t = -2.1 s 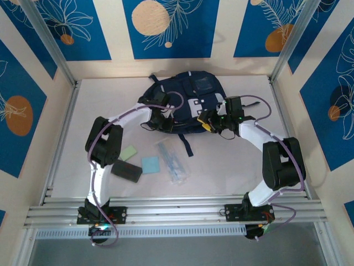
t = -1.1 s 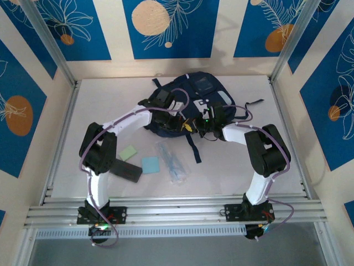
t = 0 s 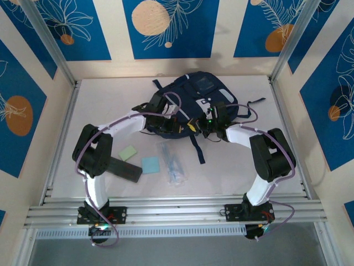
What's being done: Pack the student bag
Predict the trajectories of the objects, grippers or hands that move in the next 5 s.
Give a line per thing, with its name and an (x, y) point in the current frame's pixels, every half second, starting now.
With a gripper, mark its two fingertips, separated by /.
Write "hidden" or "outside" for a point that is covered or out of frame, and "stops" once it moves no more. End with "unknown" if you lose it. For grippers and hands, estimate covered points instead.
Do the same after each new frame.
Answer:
navy blue backpack: (192, 105) (193, 105) (195, 106) (202, 106) (203, 106) (203, 106) (204, 106) (206, 106) (207, 106) (205, 108) (206, 109)
clear plastic stationery pouch: (172, 162) (173, 164) (173, 165) (174, 166) (174, 167) (174, 167) (175, 168) stops
robot's left gripper: (179, 131)/(180, 131) (164, 127)/(164, 127) (160, 115)/(160, 115) (175, 118)/(175, 118) (179, 124)/(179, 124) (179, 124)/(179, 124) (177, 125)/(177, 126) (175, 122)/(175, 122) (173, 118)/(173, 118) (185, 128)/(185, 128) (192, 127)/(192, 127)
robot's right gripper: (190, 124)/(190, 124) (191, 125)/(192, 126) (202, 124)/(202, 124) (220, 117)/(220, 119) (214, 117)/(219, 126) (200, 131)/(206, 142) (206, 136)/(206, 136) (220, 133)/(220, 133) (223, 129)/(223, 130) (229, 117)/(236, 125) (215, 132)/(222, 142)

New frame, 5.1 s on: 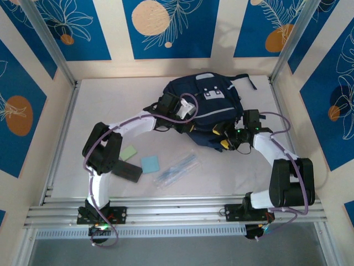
navy blue backpack: (206, 109) (206, 109) (205, 108) (202, 108) (197, 108) stops
clear plastic stationery pouch: (177, 170) (177, 170) (177, 170) (177, 170) (177, 170) (177, 170) (177, 170) (176, 165) (175, 160) (176, 155) (179, 149)
robot's left gripper: (193, 128)/(193, 128) (190, 131)/(190, 131) (182, 122)/(182, 122) (169, 108)/(169, 108) (159, 112)/(169, 113) (149, 126)/(165, 125) (150, 135)/(166, 134) (151, 135)/(167, 134) (151, 135)/(167, 134) (165, 133)/(176, 134) (169, 138)/(179, 138)
robot's right gripper: (214, 131)/(221, 142) (218, 137)/(218, 137) (222, 135)/(222, 135) (214, 134)/(214, 134) (202, 132)/(209, 137) (198, 158)/(208, 163) (198, 159)/(207, 163) (197, 158)/(202, 160) (197, 160)/(197, 160) (196, 132)/(197, 132) (198, 125)/(206, 126)

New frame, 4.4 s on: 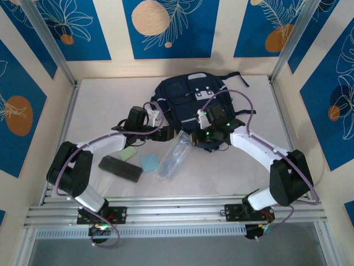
clear plastic stationery pouch: (175, 156) (179, 150) (182, 145) (192, 139) (210, 134) (228, 128) (239, 125) (247, 124) (235, 119) (207, 114) hidden
robot's left gripper: (163, 133)/(175, 134) (168, 137)/(179, 137) (172, 141)/(177, 141) (174, 144)/(178, 143) (170, 129)/(180, 130) (190, 117)/(200, 125) (190, 119)/(199, 129) (196, 122)/(196, 122) (194, 105)/(194, 105) (196, 97)/(196, 97) (196, 98)/(196, 98)
robot's right gripper: (193, 138)/(193, 138) (200, 120)/(206, 121) (193, 149)/(200, 151) (185, 144)/(189, 145) (200, 129)/(200, 129) (237, 127)/(237, 127) (241, 128)/(241, 128) (246, 127)/(246, 127) (243, 122)/(243, 122) (206, 114)/(206, 114) (190, 103)/(192, 108)

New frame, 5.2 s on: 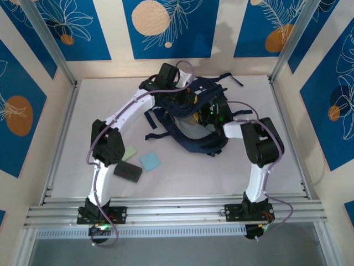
black pencil case: (121, 168) (121, 168) (121, 168) (121, 168) (121, 168) (121, 168) (120, 169) (129, 154) (141, 141) (152, 137) (176, 128)
robot's left gripper: (196, 99)/(196, 99) (193, 110)/(194, 110) (154, 112)/(169, 109) (117, 138)/(136, 131) (105, 167)/(124, 155) (108, 174)/(122, 159) (110, 172)/(120, 160) (111, 160)/(119, 150) (133, 135)/(142, 126) (140, 132)/(150, 124) (144, 117)/(162, 112)
robot's right gripper: (192, 105)/(194, 113) (192, 127)/(198, 132) (164, 150)/(172, 147) (154, 154)/(165, 147) (159, 144)/(175, 137) (164, 144)/(180, 137) (165, 143)/(181, 137) (161, 143)/(176, 138) (151, 144)/(161, 139) (154, 144)/(156, 143) (178, 137)/(180, 138)

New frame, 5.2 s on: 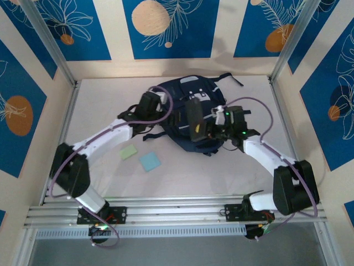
black pencil case: (195, 119) (237, 119) (237, 120) (239, 120) hidden hidden hidden hidden hidden hidden hidden
robot's left gripper: (159, 114)/(177, 116) (192, 120)/(203, 131) (195, 126)/(200, 133) (198, 126)/(198, 126) (199, 114)/(200, 114) (204, 106)/(204, 106) (205, 105)/(205, 105) (206, 103)/(206, 103) (204, 103)/(210, 102) (171, 110)/(181, 107) (159, 116)/(168, 111)
robot's right gripper: (197, 129)/(200, 130) (233, 127)/(236, 130) (233, 127)/(236, 130) (234, 129)/(237, 132) (226, 125)/(229, 128) (198, 115)/(200, 118) (191, 112)/(193, 116) (191, 116)/(194, 120) (217, 119)/(226, 127) (193, 132)/(203, 136) (169, 125)/(175, 127)

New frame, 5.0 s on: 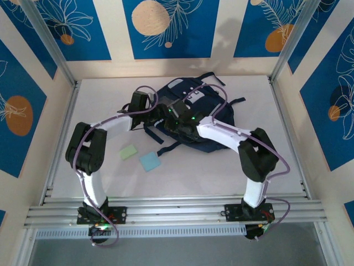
robot's left gripper: (159, 116)/(168, 111) (160, 116)/(168, 111) (160, 117)/(169, 112) (163, 108)/(172, 103) (162, 110)/(171, 106) (163, 130)/(172, 124) (174, 128)/(174, 128) (176, 130)/(176, 130) (174, 130)/(174, 130) (168, 113)/(168, 113) (153, 123)/(162, 119)
robot's right gripper: (169, 125)/(175, 127) (171, 126)/(175, 127) (175, 128)/(175, 128) (184, 138)/(184, 138) (190, 142)/(190, 142) (177, 135)/(177, 135) (179, 140)/(179, 140) (199, 142)/(199, 142) (221, 138)/(221, 138) (192, 148)/(192, 148) (174, 144)/(174, 144)

